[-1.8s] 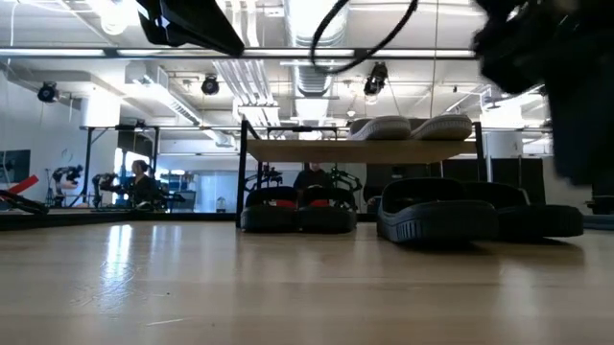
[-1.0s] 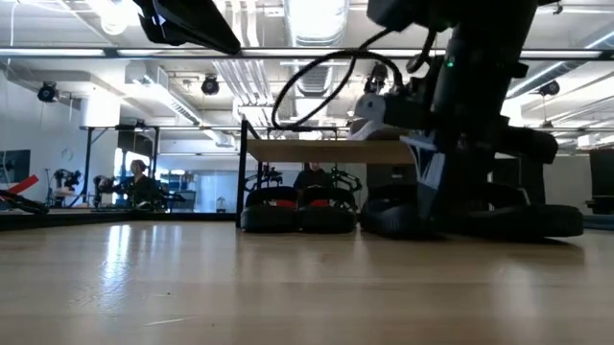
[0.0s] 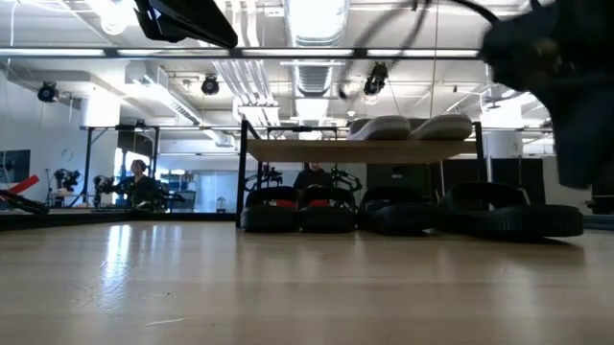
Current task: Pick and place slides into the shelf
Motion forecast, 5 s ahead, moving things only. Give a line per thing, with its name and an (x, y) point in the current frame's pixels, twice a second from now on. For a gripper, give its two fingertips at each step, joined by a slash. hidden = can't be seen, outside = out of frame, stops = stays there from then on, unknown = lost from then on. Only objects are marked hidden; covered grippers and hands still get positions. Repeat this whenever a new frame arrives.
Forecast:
black slide sandal: (508, 213) (508, 213) (462, 211) (460, 211) (458, 211) (457, 211) (454, 210) stops
robot's left gripper: (231, 34)/(231, 33) (231, 35)/(231, 33) (233, 39)/(233, 37) (231, 42)/(231, 40) (230, 41)/(230, 38) (228, 43)/(228, 41) (229, 43)/(229, 41) (229, 43)/(229, 41) (228, 41)/(228, 39) (223, 49)/(223, 47) (217, 58)/(216, 57)
robot's right gripper: (551, 183)/(555, 184) (581, 248)/(586, 248) (503, 224)/(506, 224) (470, 207)/(473, 208) (415, 223)/(418, 224) (414, 202)/(417, 202) (491, 232)/(494, 232) (480, 224)/(483, 223) (486, 168)/(486, 168) (498, 169)/(498, 169) (480, 216)/(480, 216)

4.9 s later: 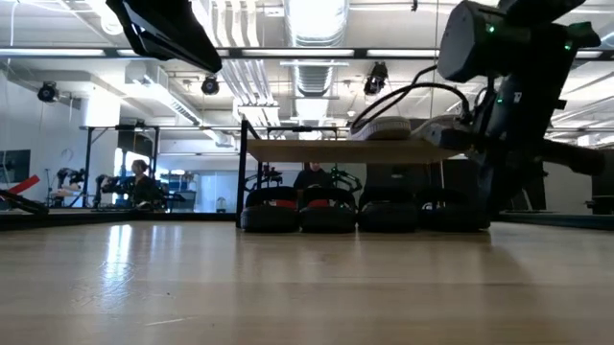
black slide sandal: (452, 210) (442, 209) stops
robot's left gripper: (217, 58)/(217, 56) (211, 73)/(211, 72) (208, 80)/(208, 78) (207, 80)/(207, 78) (205, 83)/(205, 82) (204, 86)/(204, 85) (202, 90)/(202, 89) (197, 93)/(196, 91) (191, 98)/(191, 97) (171, 88)/(171, 87) (154, 83)/(154, 81)
robot's right gripper: (484, 215)/(484, 215) (460, 210)/(460, 210) (453, 199)/(453, 199) (414, 200)/(414, 200) (390, 217)/(390, 217) (373, 209)/(373, 209) (318, 201)/(318, 201) (320, 223)/(320, 223) (311, 206)/(311, 206) (280, 202)/(280, 202) (251, 214)/(251, 214)

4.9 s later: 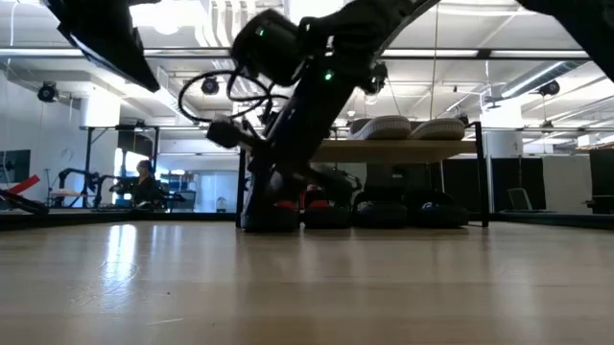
robot's left gripper: (158, 80)/(157, 79) (147, 89)/(146, 88) (147, 86)/(147, 85) (204, 4)/(203, 1) outside (165, 18)/(165, 15) (151, 61)/(151, 59) (153, 70)/(152, 68) (131, 26)/(129, 24) (137, 78)/(136, 76) (136, 80)/(134, 79)
robot's right gripper: (248, 212)/(248, 212) (249, 200)/(249, 200) (306, 168)/(306, 168) (449, 56)/(449, 56) (388, 4)/(388, 4) (478, 28)/(478, 28) (490, 104)/(490, 104) (478, 103)/(478, 103) (478, 63)/(478, 63) (481, 61)/(481, 61) (481, 68)/(481, 68)

